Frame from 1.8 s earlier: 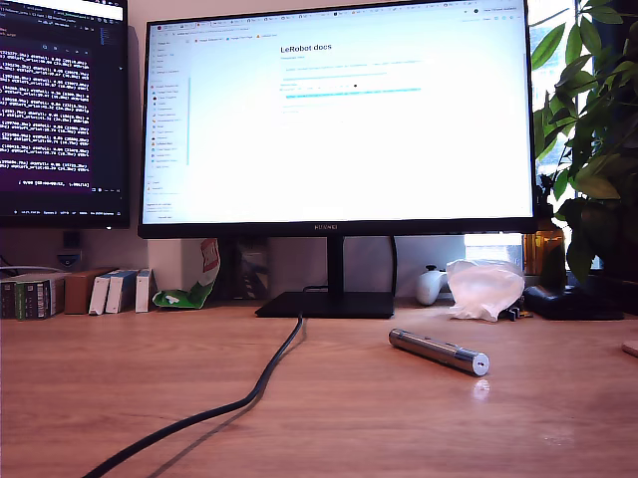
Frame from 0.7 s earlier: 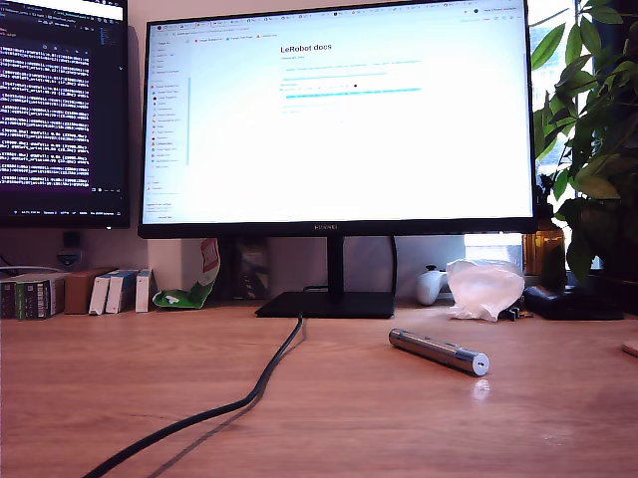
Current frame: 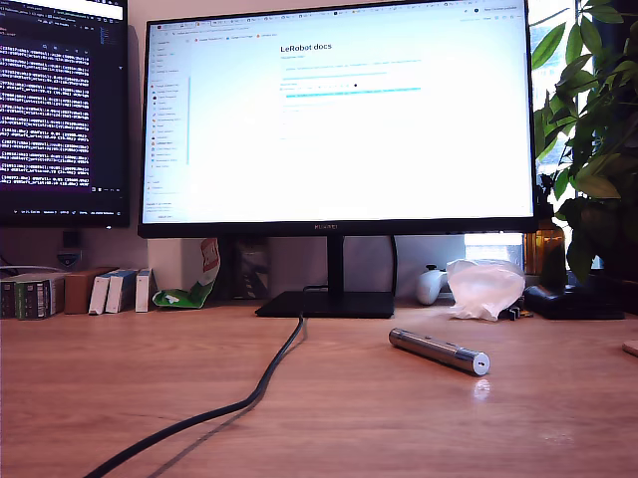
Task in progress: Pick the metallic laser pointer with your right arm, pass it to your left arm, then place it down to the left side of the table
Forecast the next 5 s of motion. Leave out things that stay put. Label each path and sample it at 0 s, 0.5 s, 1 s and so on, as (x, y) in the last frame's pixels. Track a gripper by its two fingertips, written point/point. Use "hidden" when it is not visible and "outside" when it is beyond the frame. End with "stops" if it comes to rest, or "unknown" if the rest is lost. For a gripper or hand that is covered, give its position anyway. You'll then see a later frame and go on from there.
metallic laser pointer: (439, 352) (439, 352) (439, 352) (439, 352) (439, 352) (439, 352) (439, 352) (439, 352) (422, 340) (393, 246) (340, 59)
left gripper: outside outside outside (78, 234)/(98, 227) (107, 232)/(121, 227) (119, 250)/(131, 245) (131, 268)/(141, 263) (132, 272)/(142, 266) (152, 261)/(159, 255) (176, 194)/(180, 175) (203, 63)/(205, 22)
right gripper: outside outside outside (514, 196)/(555, 213) (485, 287)/(524, 288) (459, 313)/(499, 310) (433, 339)/(474, 332) (435, 360)/(475, 350) (431, 353)/(460, 341) (408, 261)/(429, 255) (346, 73)/(367, 79)

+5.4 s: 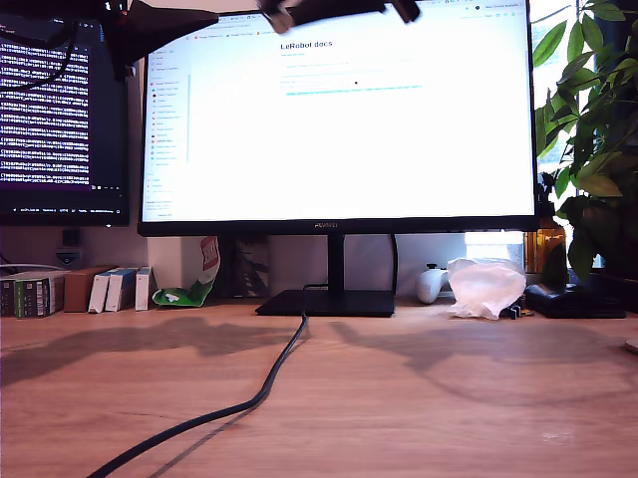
metallic laser pointer: (271, 6) (249, 1) hidden hidden hidden (144, 90) (93, 169) (44, 205) (25, 265) (17, 310) (23, 328)
left gripper: (219, 18)/(217, 0) (237, 8)/(235, 0) (242, 0)/(241, 0) (218, 15)/(217, 8) (195, 30)/(194, 15) (168, 93)/(168, 78) (112, 189)/(118, 179) (46, 235)/(56, 223) (17, 296)/(26, 284) (1, 343)/(10, 331) (2, 364)/(15, 352)
right gripper: (265, 11)/(287, 23) (244, 0)/(261, 0) outside outside outside outside (310, 37)/(283, 2) (304, 31)/(281, 0) (298, 26)/(277, 0) (294, 23)/(275, 0) (293, 22)/(274, 0)

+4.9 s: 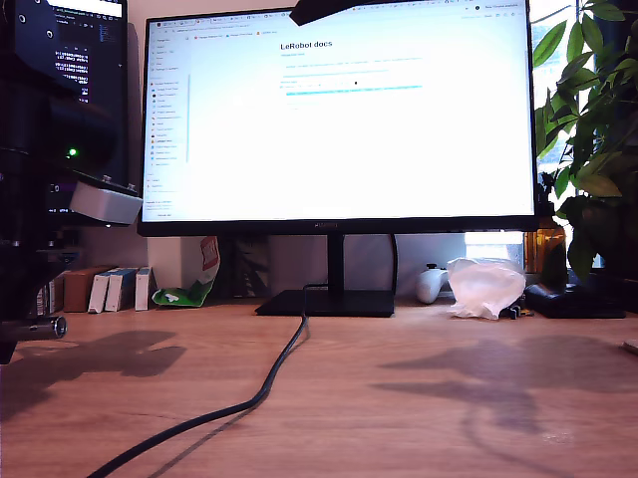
metallic laser pointer: (22, 329) (28, 328) (35, 355) (40, 366) stops
left gripper: (3, 363)/(14, 351) (0, 368)/(19, 360) (1, 368)/(25, 357) (6, 355)/(30, 344) (46, 268)/(60, 264) (130, 107)/(137, 100) (133, 24)/(138, 17) outside outside outside outside

